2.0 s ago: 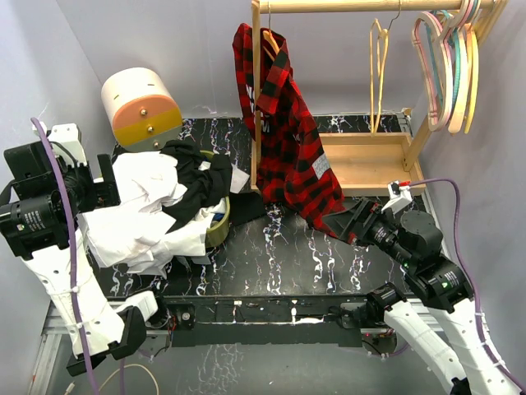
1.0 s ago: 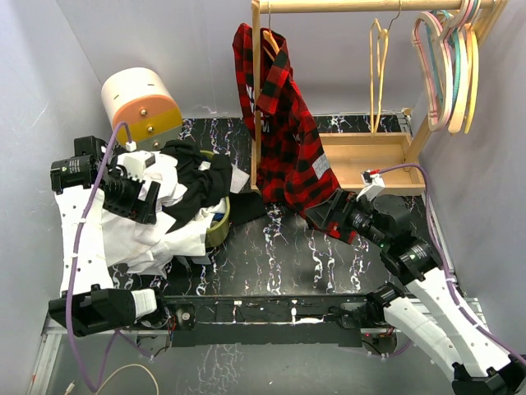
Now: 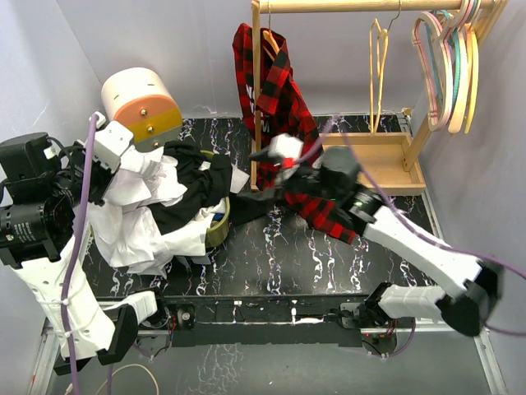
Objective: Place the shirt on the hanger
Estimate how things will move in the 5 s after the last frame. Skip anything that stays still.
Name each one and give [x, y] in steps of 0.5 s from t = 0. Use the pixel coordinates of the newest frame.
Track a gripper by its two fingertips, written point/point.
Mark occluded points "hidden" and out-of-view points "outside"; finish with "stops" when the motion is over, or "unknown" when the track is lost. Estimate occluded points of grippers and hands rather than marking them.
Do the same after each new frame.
white shirt: [143, 211] [142, 211] [141, 211] [138, 209] [129, 183] [117, 169] [186, 173] [230, 239] [230, 245] [229, 240] [229, 240]
robot's left gripper: [111, 169]/[112, 170] [101, 175]/[103, 176] [97, 181]/[99, 182] [81, 172]/[83, 173] [38, 124]/[41, 125] [29, 72]/[33, 73] [59, 72]/[62, 73] [145, 137]/[147, 138] [183, 153]/[185, 153] [172, 138]/[193, 148] [149, 131]/[180, 142]
robot's right gripper: [238, 193]/[249, 157] [183, 196]/[181, 161] [143, 200]/[143, 166] [141, 170]/[141, 167] [144, 131]/[146, 128] [150, 110]/[152, 106] [214, 85]/[218, 81] [241, 177]/[244, 174] [226, 190]/[245, 166] [241, 166]/[267, 136] [324, 61]/[373, 59]

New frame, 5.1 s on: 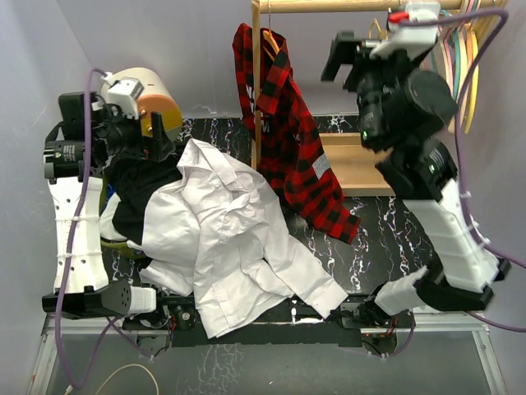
robot's left gripper: [143, 139]/[173, 145] [139, 165]/[167, 162] [141, 189]/[166, 194] [157, 194]/[158, 194] [102, 204]/[119, 213] [95, 150]/[132, 159] [139, 168]/[154, 172] [151, 167]/[166, 176] [175, 175]/[176, 175] [188, 214]/[190, 216] [178, 216]/[198, 237]
robot's right gripper: [335, 39]/[385, 41] [250, 104]/[274, 89] [237, 163]/[250, 149] [239, 178]/[251, 161] [234, 178]/[244, 161] [250, 167]/[264, 140] [261, 172]/[279, 144] [267, 170]/[288, 144] [334, 82]/[381, 71] [334, 85]/[376, 82] [351, 90]/[393, 89]

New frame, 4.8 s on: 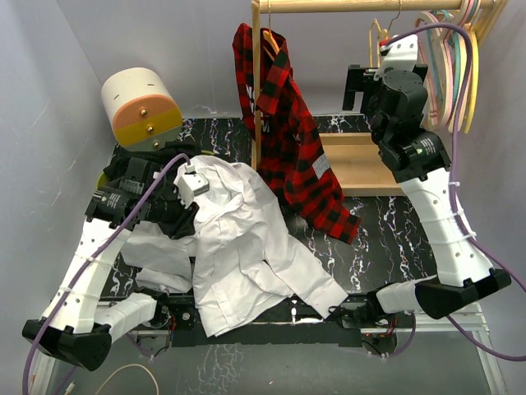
yellow hanger: [379, 71] [379, 71] [379, 71] [375, 72] [373, 66] [373, 95] [372, 142] [313, 183] [301, 185] [305, 182] [294, 183]
robot's left gripper: [189, 225]/[195, 232] [146, 184]/[179, 192] [139, 187]/[167, 176] [163, 180]/[187, 176] [168, 177]/[184, 178] [199, 173]/[200, 174] [208, 150]/[209, 151] [182, 119]/[212, 137] [167, 147]/[201, 146] [187, 181]/[207, 173] [194, 186]/[208, 180]
robot's right gripper: [354, 86]/[396, 86] [361, 95]/[402, 97] [370, 96]/[389, 99] [372, 99]/[375, 100] [376, 92]/[379, 92] [376, 129]/[379, 129] [384, 192]/[387, 191] [338, 222]/[340, 221] [330, 215]/[332, 213] [330, 213]/[331, 213] [318, 217]/[320, 217]

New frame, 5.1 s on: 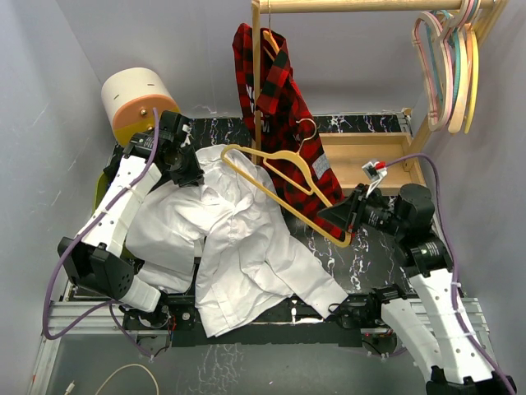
yellow hanger: [289, 184] [269, 187] [251, 187] [242, 181] [228, 177] [227, 192] [224, 197] [216, 197] [202, 191] [195, 188] [198, 194]
robot's left gripper: [197, 184]/[202, 182] [184, 172]/[186, 171] [188, 169]/[190, 168] [193, 169]/[194, 169] [196, 163]/[197, 163] [188, 169]/[189, 169] [180, 167]/[182, 167] [184, 166]/[185, 166] [187, 175]/[188, 175] [186, 170]/[187, 171] [196, 195]/[197, 196]
robot's right gripper: [317, 212]/[318, 211] [306, 209]/[307, 208] [285, 212]/[285, 211] [284, 200]/[284, 199] [268, 187]/[268, 186] [270, 212]/[270, 210] [271, 214]/[271, 213] [263, 215]/[263, 214] [245, 194]/[245, 193] [236, 206]/[236, 205] [232, 203]/[232, 202]

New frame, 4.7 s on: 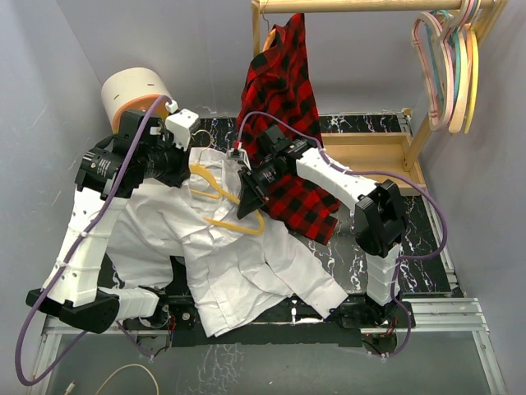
yellow hanger: [197, 193] [198, 194] [194, 202] [192, 203] [192, 205] [192, 205] [189, 204] [187, 202] [192, 200] [194, 202] [194, 206]
robot's left gripper: [190, 174]/[191, 175] [196, 199]/[197, 199] [168, 163]/[196, 182] [154, 176]/[174, 185] [167, 167]/[181, 174] [168, 185]/[179, 195] [178, 195]/[179, 196] [181, 192]/[183, 194] [182, 189]/[183, 191] [184, 194]/[185, 197] [183, 198]/[184, 201]
robot's right gripper: [236, 217]/[236, 216] [230, 200]/[230, 199] [234, 213]/[234, 212] [234, 214]/[234, 213] [235, 217]/[235, 216] [234, 215]/[234, 214] [233, 212]/[234, 211] [229, 209]/[229, 209] [228, 199]/[231, 195] [282, 148]/[300, 138] [257, 180]/[264, 172]

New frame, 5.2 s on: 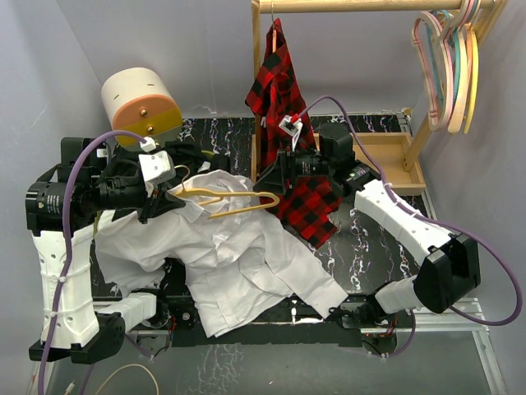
white shirt: [215, 246] [215, 247] [214, 248] [214, 251] [215, 253] [218, 249] [218, 243] [222, 245] [224, 258] stops
yellow hanger: [195, 207] [196, 210] [194, 210] [190, 211] [189, 209] [186, 204] [184, 196] [189, 202] [196, 222] stops
robot's left gripper: [185, 198]/[186, 202] [186, 202]/[187, 205] [185, 202]/[186, 205] [172, 204]/[173, 208] [166, 199]/[167, 203] [165, 195]/[166, 199] [169, 185]/[171, 188] [180, 197]/[182, 200] [190, 217]/[190, 221] stops
robot's right gripper: [252, 187]/[258, 177] [240, 197]/[251, 186] [237, 194]/[238, 193] [248, 197]/[249, 196] [260, 206]/[262, 205] [259, 195]/[260, 195] [201, 198]/[203, 198] [232, 228]/[242, 207] [250, 228]/[258, 187] [238, 226]/[238, 215] [232, 229]/[231, 225]

